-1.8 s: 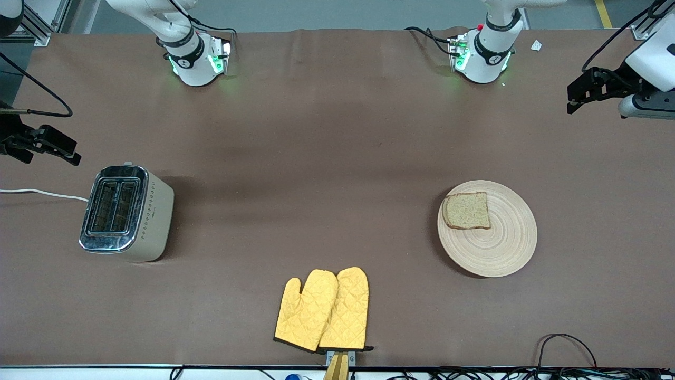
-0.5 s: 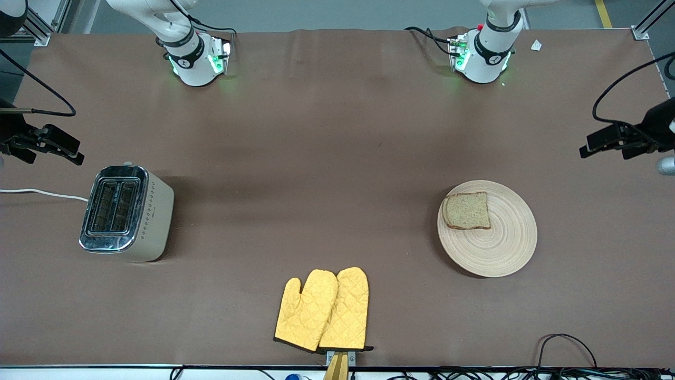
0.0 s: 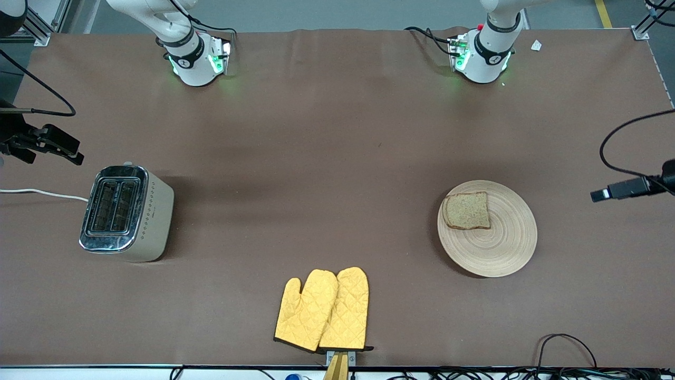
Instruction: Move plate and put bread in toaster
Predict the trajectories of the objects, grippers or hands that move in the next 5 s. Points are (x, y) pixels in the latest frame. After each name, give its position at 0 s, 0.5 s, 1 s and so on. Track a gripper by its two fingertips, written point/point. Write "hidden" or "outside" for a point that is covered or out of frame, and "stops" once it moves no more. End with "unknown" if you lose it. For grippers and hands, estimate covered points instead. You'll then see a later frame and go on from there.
round wooden plate: (487, 228) (487, 228) (487, 228) (487, 228) (487, 228) (487, 228) (486, 227) (485, 227) (481, 225) (459, 225) (424, 227)
slice of bread: (467, 211) (467, 211) (467, 211) (467, 211) (467, 211) (467, 211) (465, 210) (464, 210) (459, 209) (439, 207) (403, 208)
robot's left gripper: (592, 198)/(615, 196) (582, 233)/(590, 232) (559, 252)/(566, 249) (550, 257)/(555, 255) (537, 253)/(541, 255) (529, 248)/(532, 252) (524, 242)/(526, 244) (521, 237)/(523, 238) (520, 236)/(521, 237) (504, 238)/(504, 239) (462, 239)/(462, 240)
robot's right gripper: (36, 160)/(80, 161) (36, 160)/(80, 161) (36, 160)/(80, 161) (36, 160)/(80, 161) (36, 160)/(80, 161) (36, 160)/(80, 161) (45, 163)/(87, 165) (91, 187)/(127, 187) (144, 209)/(176, 211) (165, 211)/(195, 216) (167, 210)/(197, 216)

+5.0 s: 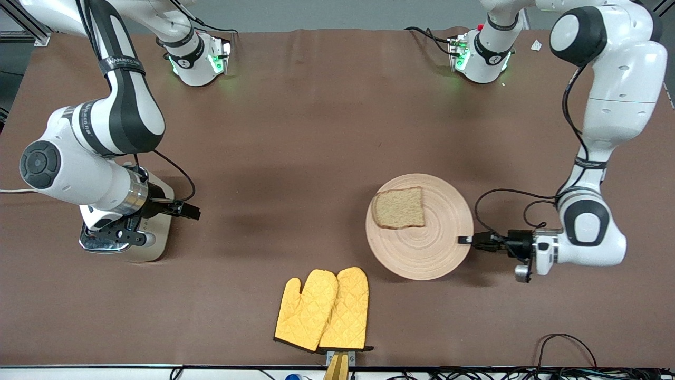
round wooden plate: (420, 227) (372, 236) (329, 242) (309, 233) (297, 227) stops
slice of bread: (399, 208) (352, 220) (310, 227) (290, 219) (278, 214) stops
robot's left gripper: (457, 241)/(458, 241) (409, 247)/(410, 248) (364, 249)/(365, 249) (344, 235)/(345, 235) (335, 229)/(336, 230) (337, 236)/(349, 239) (366, 253)/(379, 254) (407, 266)/(419, 268) (464, 273)/(481, 277) (494, 276)/(519, 275) (511, 222)/(542, 222)
robot's right gripper: (167, 210)/(197, 216) (169, 210)/(199, 216) (211, 218)/(241, 221) (236, 223)/(264, 225) (242, 220)/(270, 223) (238, 213)/(264, 216) (242, 213)/(262, 215) (246, 211)/(263, 213) (251, 209)/(264, 211) (256, 210)/(260, 210) (258, 212)/(259, 212)

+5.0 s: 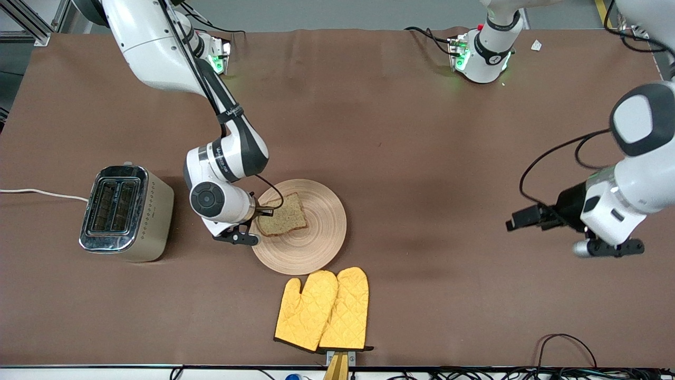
slice of bread: (282, 215) (236, 214) (190, 212) (138, 206) (110, 202) (95, 201) (94, 202) (102, 205) (109, 208) (114, 210) (116, 210)
robot's left gripper: (509, 226)/(541, 225) (554, 174)/(595, 172) (578, 147)/(622, 143) (590, 142)/(637, 137) (591, 142)/(637, 137) (596, 142)/(642, 138) (593, 142)/(639, 138) stops
robot's right gripper: (259, 211)/(260, 211) (221, 209)/(222, 209) (169, 206)/(170, 207) (124, 197)/(125, 198) (71, 177)/(72, 178) (75, 181)/(77, 181) (74, 178)/(76, 178) (82, 180)/(84, 181) (101, 191)/(102, 192) (98, 187)/(117, 200) (106, 177)/(137, 201)

